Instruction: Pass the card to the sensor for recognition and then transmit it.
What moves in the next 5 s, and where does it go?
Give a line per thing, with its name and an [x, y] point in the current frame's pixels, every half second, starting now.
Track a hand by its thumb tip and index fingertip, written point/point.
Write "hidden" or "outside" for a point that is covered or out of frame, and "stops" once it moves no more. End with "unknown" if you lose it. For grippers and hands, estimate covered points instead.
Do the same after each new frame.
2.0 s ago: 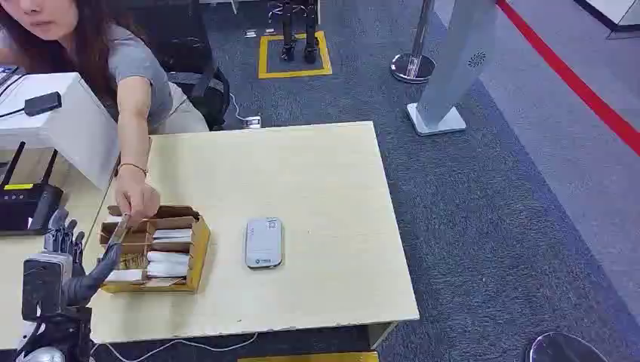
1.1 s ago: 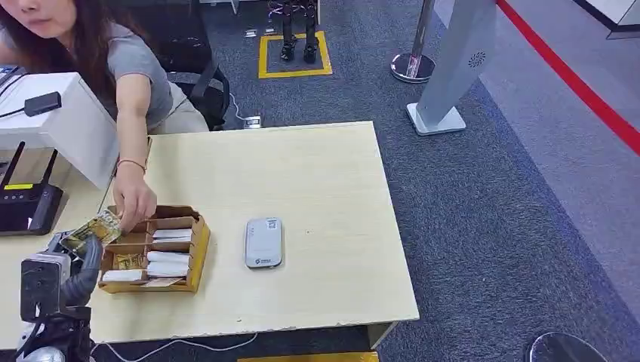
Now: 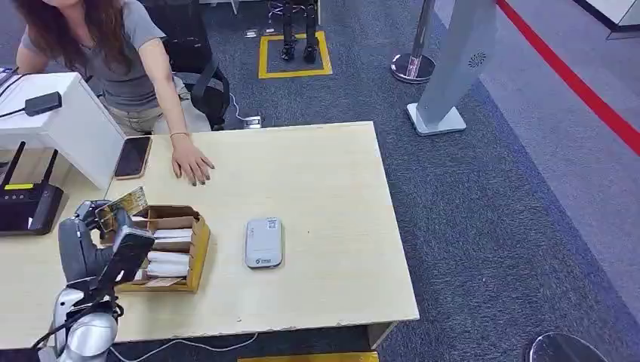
yellow patterned card: [122, 208] [182, 222] [222, 237] [218, 230] [210, 222] [213, 224] [226, 231] [236, 229] [241, 231] [246, 234] [251, 236]
left robot hand: [122, 213]/[105, 204] [187, 225]/[180, 213] [219, 242]/[224, 232] [219, 235]/[225, 225] [212, 227]/[219, 216] [215, 230]/[224, 220] [227, 237]/[235, 227] [236, 235]/[244, 226] [241, 237]/[250, 228] [246, 240]/[256, 230] [251, 242]/[261, 232]

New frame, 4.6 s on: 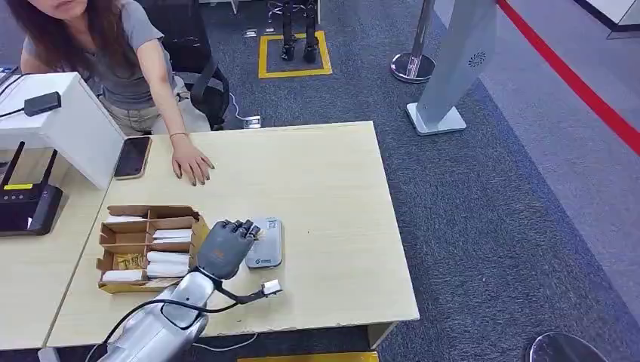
yellow patterned card: [247, 234] [251, 236] [256, 239] [259, 244] [262, 249] [261, 248] [253, 237] [229, 208] [196, 189] [153, 178] [136, 179]
left robot hand: [247, 240]/[257, 230] [251, 242]/[262, 233] [256, 245]/[266, 236] [258, 250]/[269, 241] [261, 254]/[271, 246] [260, 253]/[269, 244] [252, 242]/[262, 233] [229, 214]/[239, 203] [197, 195]/[196, 185] [154, 185]/[137, 175] [135, 186]/[118, 180]
human hand on the right: [179, 177]/[194, 185] [179, 177]/[194, 185] [179, 177]/[194, 185] [179, 177]/[194, 185] [180, 177]/[195, 185] [182, 168]/[198, 179] [187, 146]/[206, 165] [186, 137]/[202, 161] [174, 133]/[194, 159] [153, 139]/[180, 160] [139, 155]/[155, 169]

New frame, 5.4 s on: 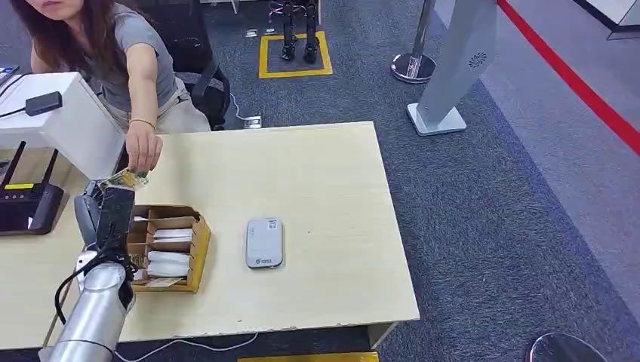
yellow patterned card: [126, 180] [134, 150] [175, 148] hidden hidden hidden hidden hidden hidden hidden hidden
left robot hand: [123, 187]/[106, 182] [141, 193]/[79, 168] [125, 191]/[47, 161] [110, 235]/[44, 199] [96, 280]/[42, 236] [116, 303]/[88, 252] [133, 313]/[119, 259] [141, 312]/[129, 257] [146, 310]/[134, 256] [156, 305]/[148, 253] [155, 306]/[150, 253]
human hand on the right: [131, 165]/[138, 174] [146, 137]/[150, 146] [182, 139]/[190, 142] [173, 151]/[180, 155] [164, 163]/[170, 168] stops

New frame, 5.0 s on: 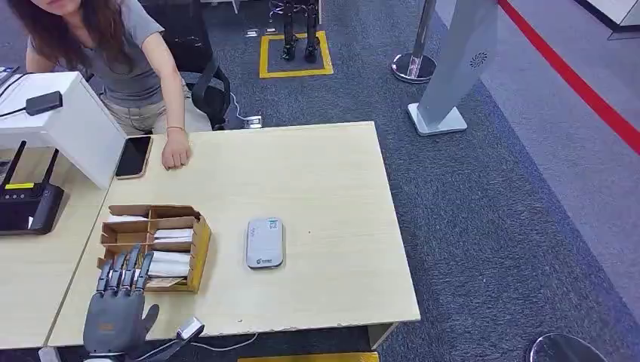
beige patterned card: [162, 283] [162, 283] [162, 283] [164, 280] [169, 273] [172, 264] [177, 237] [176, 217] [147, 158] [96, 112] [91, 107]
left robot hand: [155, 306]/[150, 253] [159, 302]/[151, 250] [162, 295]/[154, 243] [162, 287]/[156, 246] [160, 279]/[160, 265] [162, 269]/[164, 257] [165, 243]/[167, 231] [157, 229]/[161, 214] [134, 165]/[137, 147] [85, 115]/[87, 99] [78, 109]/[77, 85]
human hand on the right: [164, 163]/[170, 168] [164, 163]/[170, 168] [164, 163]/[170, 168] [164, 163]/[170, 168] [164, 163]/[170, 168] [164, 163]/[170, 168] [164, 165]/[169, 169] [154, 131]/[162, 150] [151, 108]/[150, 139] [98, 93]/[124, 138] [85, 95]/[100, 115]

